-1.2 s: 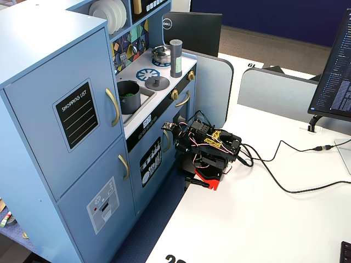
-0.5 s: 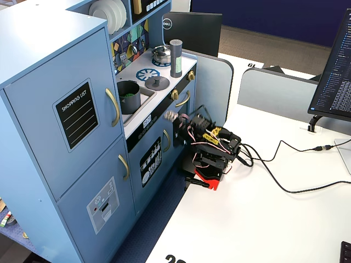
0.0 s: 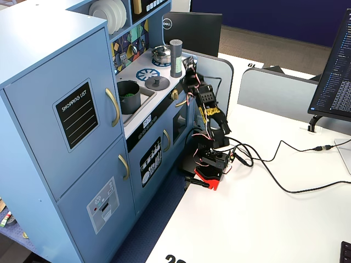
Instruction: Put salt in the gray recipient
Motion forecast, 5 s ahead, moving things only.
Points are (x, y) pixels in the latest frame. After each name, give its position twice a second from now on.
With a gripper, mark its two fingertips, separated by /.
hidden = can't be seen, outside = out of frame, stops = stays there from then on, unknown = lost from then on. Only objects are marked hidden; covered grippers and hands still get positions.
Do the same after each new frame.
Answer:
gray salt shaker: (176, 59) (176, 59) (176, 59) (173, 58) (165, 59) (151, 63) (137, 67) (130, 70) (128, 72) (127, 72) (128, 64)
black robot gripper: (180, 81)/(185, 81) (173, 70)/(182, 69) (166, 60)/(179, 57) (164, 56)/(175, 55) (157, 54)/(167, 56) (144, 55)/(151, 63) (130, 56)/(135, 71) (124, 58)/(126, 75) (121, 61)/(121, 78) (120, 62)/(118, 79) (123, 55)/(122, 71)

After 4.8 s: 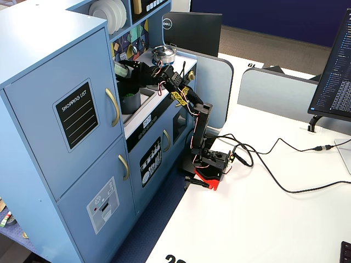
gray salt shaker: (126, 72) (137, 54) (164, 46) (169, 55) (171, 56) (174, 58) stops
black robot gripper: (119, 62)/(117, 79) (132, 46)/(134, 60) (155, 42)/(166, 44) (159, 52)/(171, 52) (161, 53)/(173, 53) (164, 54)/(175, 54) (164, 55)/(176, 55) (166, 58)/(178, 56) (170, 88)/(177, 87) (172, 133)/(175, 134) (175, 154)/(177, 155)

